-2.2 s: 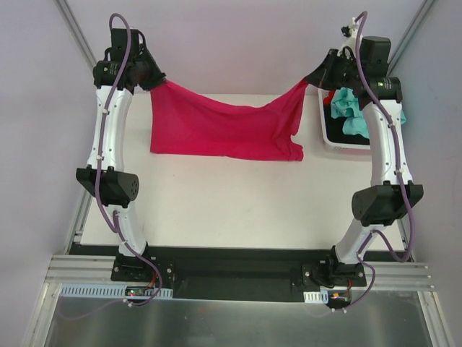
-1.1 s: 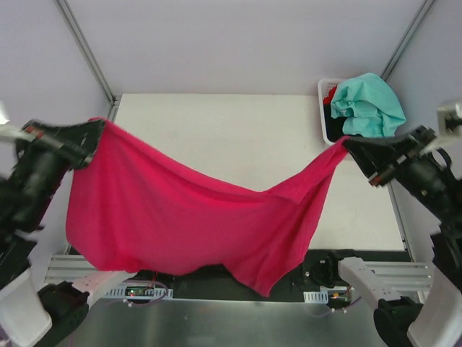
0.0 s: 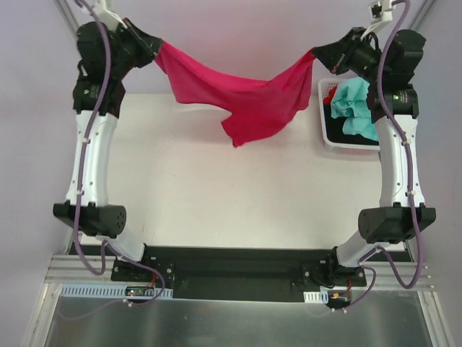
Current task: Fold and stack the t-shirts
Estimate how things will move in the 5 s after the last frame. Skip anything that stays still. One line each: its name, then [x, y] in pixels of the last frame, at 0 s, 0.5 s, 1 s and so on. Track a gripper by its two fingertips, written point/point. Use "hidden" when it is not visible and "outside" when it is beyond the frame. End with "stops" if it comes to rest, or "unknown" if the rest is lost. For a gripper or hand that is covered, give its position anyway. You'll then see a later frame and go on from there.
crimson t-shirt: [245, 95] [226, 146] [233, 161] [240, 128] [255, 83] [254, 102] [264, 135] [243, 108] [258, 92] [249, 116] [238, 129]
robot's left gripper: [160, 39]/[160, 39] [139, 92]/[139, 92] [109, 47]/[109, 46] [146, 26]/[146, 26] [141, 22]/[142, 22] [130, 82]/[130, 81] [115, 59]/[116, 59] [136, 53]/[136, 52] [120, 48]/[121, 48] [109, 53]/[110, 53] [115, 41]/[116, 41]
robot's right gripper: [314, 50]/[314, 50] [335, 97]/[335, 97] [364, 62]/[364, 62] [342, 29]/[342, 29] [366, 5]/[366, 5] outside [390, 2]/[390, 2] outside outside [390, 11]/[390, 11] outside

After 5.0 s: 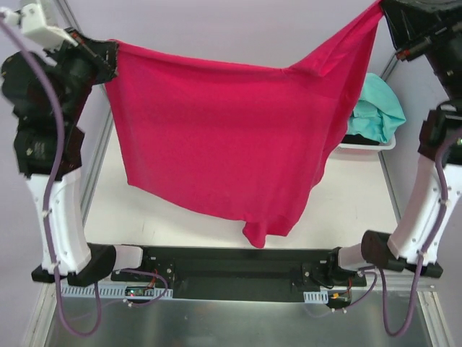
crimson t-shirt: [238, 129] [245, 116] [252, 50] [243, 109] [234, 215] [240, 222] [237, 176] [231, 92] [239, 106] [242, 158] [243, 164]
robot's left gripper: [116, 40]/[117, 40] [165, 47]/[166, 47] [146, 3]/[147, 3] [140, 108]/[140, 108] [139, 191]/[139, 191] [135, 179]/[136, 179] [171, 127]/[172, 126] [166, 32]/[166, 32] [159, 95]/[159, 95] [182, 191]/[182, 191] [177, 196]/[178, 196]
robot's right gripper: outside [338, 22]/[338, 22] outside [332, 94]/[332, 94] [332, 211]/[332, 211] [329, 186]/[329, 186] [307, 107]/[307, 107] [313, 37]/[313, 37] [308, 95]/[308, 95] [287, 187]/[287, 187] [293, 210]/[293, 210]

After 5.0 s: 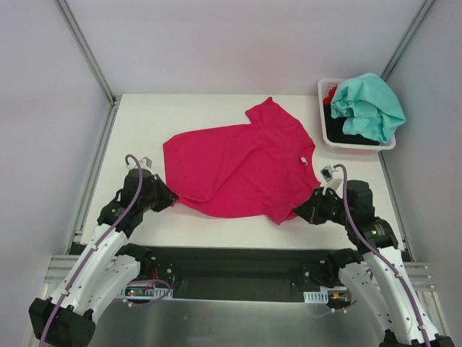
robot's left gripper: [177, 196]/[177, 196] [164, 203]/[184, 193] [168, 190]/[188, 179] [181, 166]/[202, 157] [170, 137]/[188, 124] [172, 143]/[189, 130] [155, 139]/[173, 125] [158, 143]/[172, 132] [166, 140]/[172, 134] [178, 139]/[184, 134] [192, 120]/[200, 116]
robot's right gripper: [294, 210]/[294, 210] [294, 211]/[301, 211] [284, 200]/[293, 201] [274, 185]/[284, 185] [274, 176]/[284, 175] [275, 175]/[285, 174] [277, 178]/[286, 176] [278, 180]/[288, 177] stops

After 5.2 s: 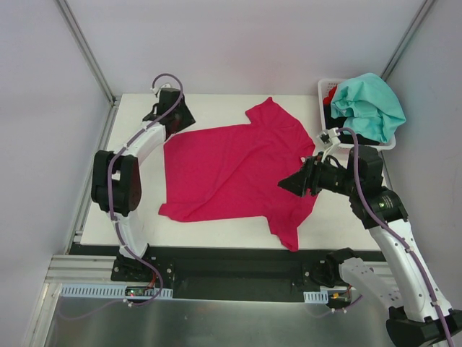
robot's left gripper: [184, 124]/[191, 120] [164, 131]/[176, 122] [169, 135]/[180, 126] [170, 145]/[182, 137] [189, 124]/[202, 117] [186, 132]/[200, 125] [171, 138]/[184, 131] [177, 145]/[185, 140] [181, 143]/[182, 142] [180, 144]/[180, 144] [173, 119]/[173, 119]

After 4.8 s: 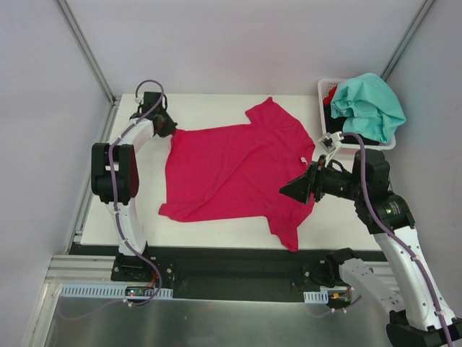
robot's left gripper: [174, 130]/[175, 130] [172, 120]/[172, 120] [167, 122]/[167, 121] [161, 130]/[179, 119] [174, 142]/[194, 132] [157, 142]/[175, 130] [158, 137]/[175, 124] [161, 130]/[176, 116] [163, 128]/[176, 113] [162, 119]/[171, 103] [162, 120]/[171, 103]

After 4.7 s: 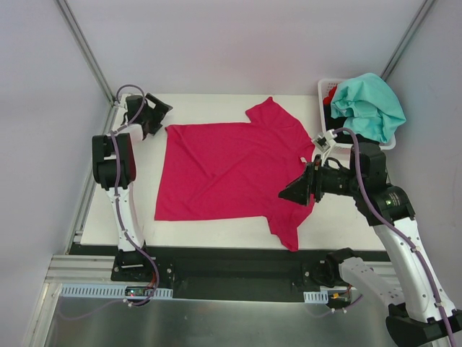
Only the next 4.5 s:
robot's left gripper: [162, 123]/[171, 106] [162, 119]/[171, 101] [164, 131]/[175, 113] [164, 137]/[175, 119] [167, 131]/[177, 114] [159, 124]/[166, 106] [164, 114]/[173, 96] [174, 126]/[184, 109] [166, 125]/[177, 109] [157, 128]/[168, 111]

